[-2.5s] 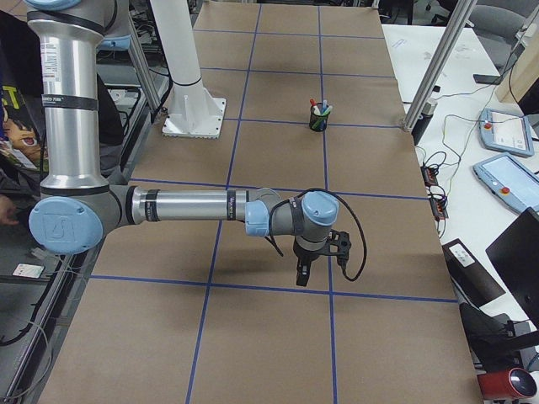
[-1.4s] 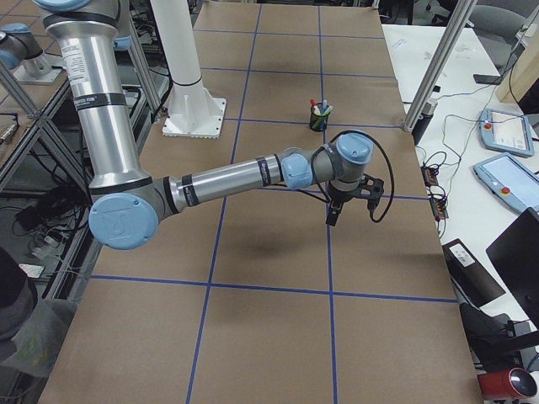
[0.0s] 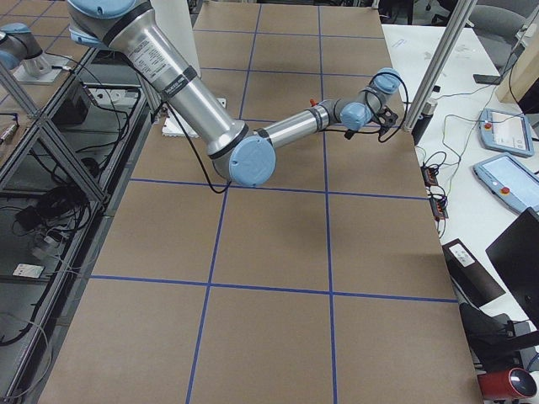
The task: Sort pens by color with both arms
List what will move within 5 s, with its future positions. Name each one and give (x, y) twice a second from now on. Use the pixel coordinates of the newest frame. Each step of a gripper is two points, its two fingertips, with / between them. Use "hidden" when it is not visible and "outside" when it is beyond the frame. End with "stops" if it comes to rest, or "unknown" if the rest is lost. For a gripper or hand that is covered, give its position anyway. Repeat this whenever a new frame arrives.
robot's right gripper: (359, 123)/(347, 138) (349, 101)/(337, 114) (347, 95)/(330, 101) (338, 93)/(321, 97) (332, 93)/(320, 96) (328, 98)/(319, 101) (328, 99)/(319, 102) (327, 100)/(319, 102) (326, 100)/(318, 102) (323, 101)/(316, 103) (321, 101)/(317, 102)

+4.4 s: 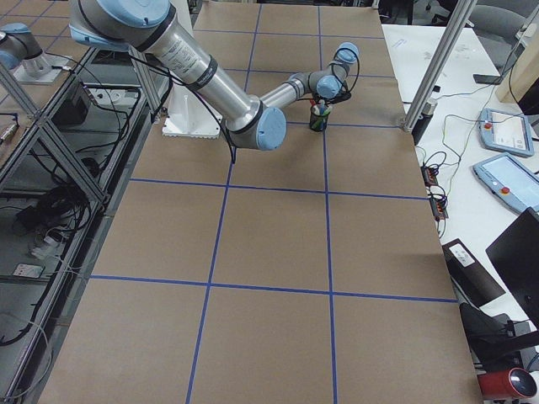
blue marker: (323, 113) (322, 112) (322, 112) (324, 107) (334, 100) (347, 94) (354, 98) (357, 107) (352, 116) (342, 124) (339, 127)
robot's left gripper: outside outside outside outside outside outside outside/(354, 2) (334, 23)/(338, 29) (321, 52)/(327, 58) (317, 79)/(324, 87) (317, 92)/(324, 100)
robot's right gripper: (324, 100)/(316, 103) (322, 101)/(317, 102) (321, 101)/(317, 102) (325, 95)/(321, 96) (331, 83)/(328, 84) (340, 75)/(337, 77) (362, 90)/(360, 94) (360, 105)/(359, 109) (356, 112)/(355, 117) (358, 111)/(356, 121) (360, 111)/(357, 125)

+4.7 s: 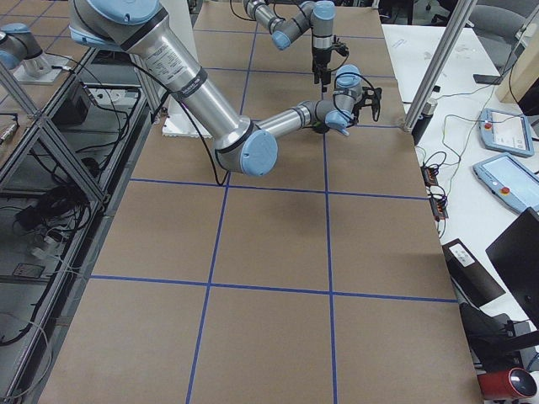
white marker with red cap: hidden hidden hidden hidden hidden (320, 112) (325, 104) (333, 91) (339, 83) hidden hidden
robot's left gripper: (317, 84)/(324, 92) (315, 95)/(322, 104) (313, 100)/(318, 108) (314, 102)/(317, 108) (315, 103)/(316, 107) (316, 104)/(317, 106) (315, 98)/(316, 100) (317, 77)/(317, 79) (340, 80)/(340, 81) (354, 88)/(354, 89) (345, 100)/(346, 102)
robot's right gripper: (359, 110)/(356, 122) (360, 114)/(355, 129) (354, 123)/(344, 140) (344, 136)/(331, 152) (344, 149)/(334, 167) (343, 174)/(340, 191) (333, 209)/(332, 231) (325, 225)/(323, 250) (337, 178)/(333, 198) (333, 144)/(329, 163) (330, 132)/(325, 152)

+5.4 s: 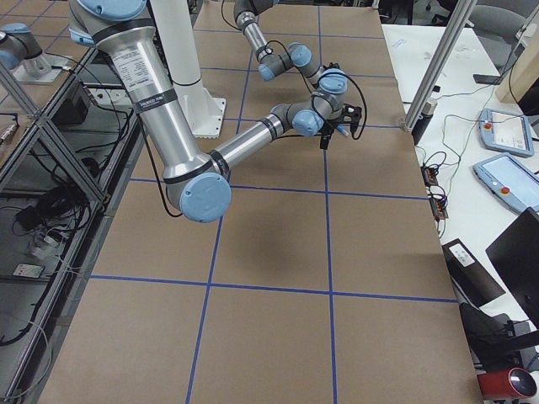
robot's left gripper: (339, 104)/(340, 107) (339, 94)/(339, 105) (346, 68)/(347, 79) (340, 39)/(342, 50) (339, 12)/(340, 22) outside/(340, 2) outside outside outside outside outside
robot's right gripper: (329, 129)/(325, 148) (328, 121)/(325, 140) (336, 118)/(335, 139) (332, 103)/(335, 122) (331, 96)/(336, 113) (337, 99)/(341, 111) (338, 102)/(342, 112) (338, 103)/(340, 112) (337, 106)/(338, 111) stops

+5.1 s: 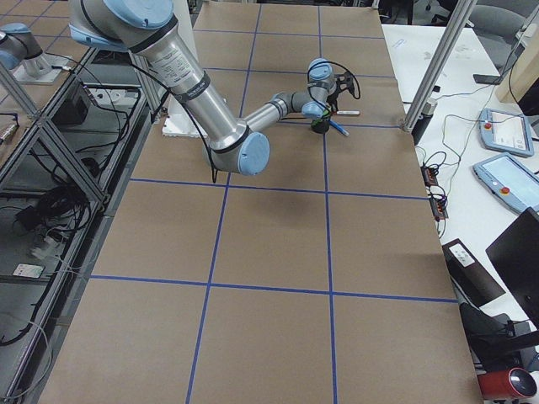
green highlighter: (324, 117) hidden hidden hidden hidden (350, 82) (347, 84) (344, 88) stops
robot's right gripper: (335, 106)/(336, 109) (335, 102)/(336, 105) (343, 96)/(343, 100) (357, 74)/(358, 78) (372, 77)/(372, 81) (371, 74)/(371, 77) (363, 78)/(363, 82) (358, 83)/(358, 86) stops

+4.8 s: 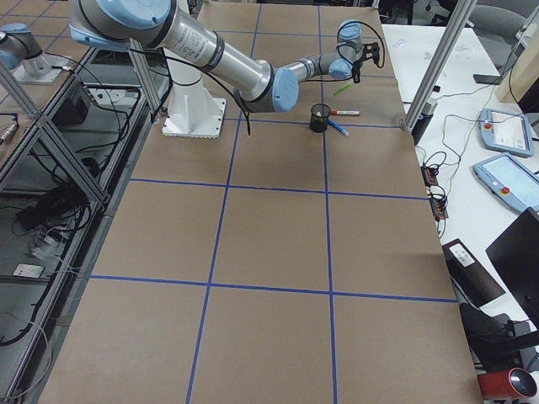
green highlighter: (344, 88) (341, 92) (338, 97) (340, 102) (344, 108) (344, 108) (344, 108) hidden hidden (344, 108) (344, 108)
robot's left gripper: outside/(342, 5) outside/(343, 5) outside/(343, 5) outside/(343, 5) outside/(343, 5) (346, 2)/(349, 10) (344, 18)/(350, 26) (343, 41)/(355, 48) (334, 73)/(351, 77) (322, 98)/(341, 100) (316, 104)/(334, 106)
robot's right gripper: (357, 80)/(357, 83) (355, 85)/(355, 87) (352, 90)/(353, 92) (352, 91)/(352, 93) (353, 88)/(354, 94) (354, 85)/(355, 95) (372, 90)/(372, 103) (380, 121)/(376, 139) (367, 169)/(359, 187) (348, 200)/(345, 222) (327, 226)/(328, 251)

